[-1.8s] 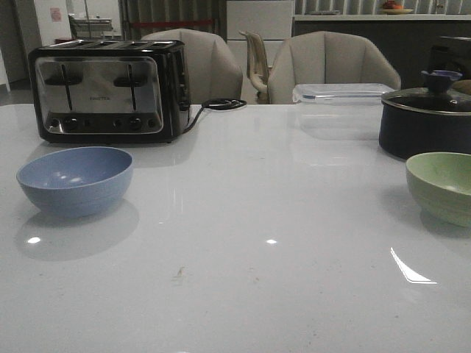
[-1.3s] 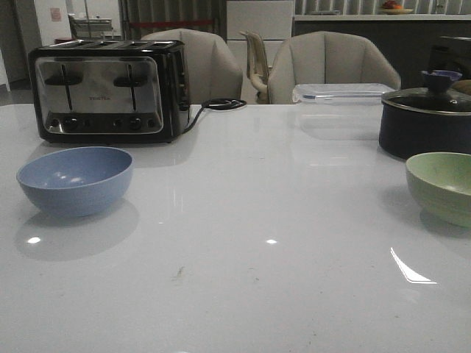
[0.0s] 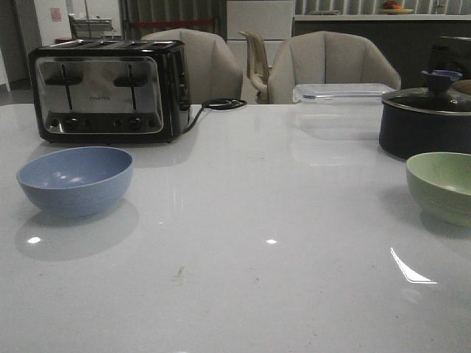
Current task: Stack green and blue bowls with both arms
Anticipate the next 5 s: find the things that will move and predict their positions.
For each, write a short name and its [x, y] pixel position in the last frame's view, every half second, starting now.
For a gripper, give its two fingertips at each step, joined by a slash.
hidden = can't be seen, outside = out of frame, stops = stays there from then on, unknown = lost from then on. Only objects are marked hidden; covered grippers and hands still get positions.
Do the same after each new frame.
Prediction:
green bowl: [464, 189] [464, 189] [464, 189] [464, 189] [464, 189] [464, 189] [456, 154] [375, 151] [244, 196] [231, 217] [229, 217]
robot's right gripper: outside outside outside outside outside outside outside [403, 114]/[417, 115] [275, 195]/[288, 194] [261, 199]/[290, 198] [271, 83]/[306, 81]

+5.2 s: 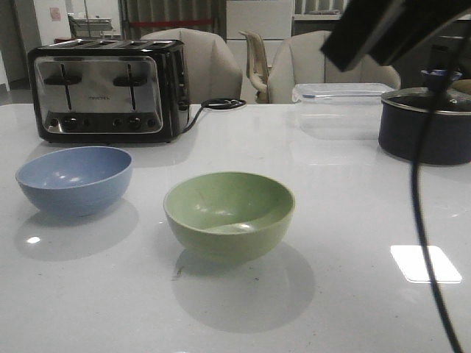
blue bowl: [75, 181] [75, 181] [75, 181] [75, 181] [75, 181] [73, 167] [121, 106] [218, 159] [229, 191] stops
robot's left gripper: outside outside outside outside [5, 170]/[47, 174] [24, 177]/[34, 178] [91, 82]/[99, 83] [178, 152]/[186, 153] [191, 178]/[198, 180] [175, 157]/[202, 162] [111, 31]/[141, 29]
robot's right gripper: [341, 66]/[377, 61] outside outside outside outside outside outside outside outside outside outside

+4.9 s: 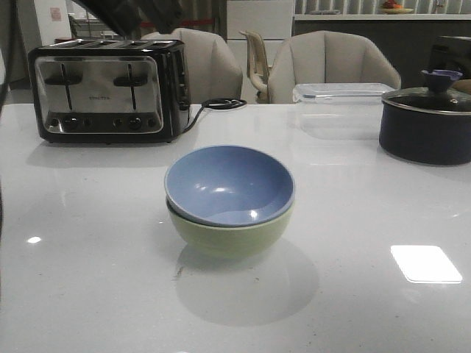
robot's left gripper: [130, 37]/[161, 35] outside outside outside outside outside outside outside outside stops

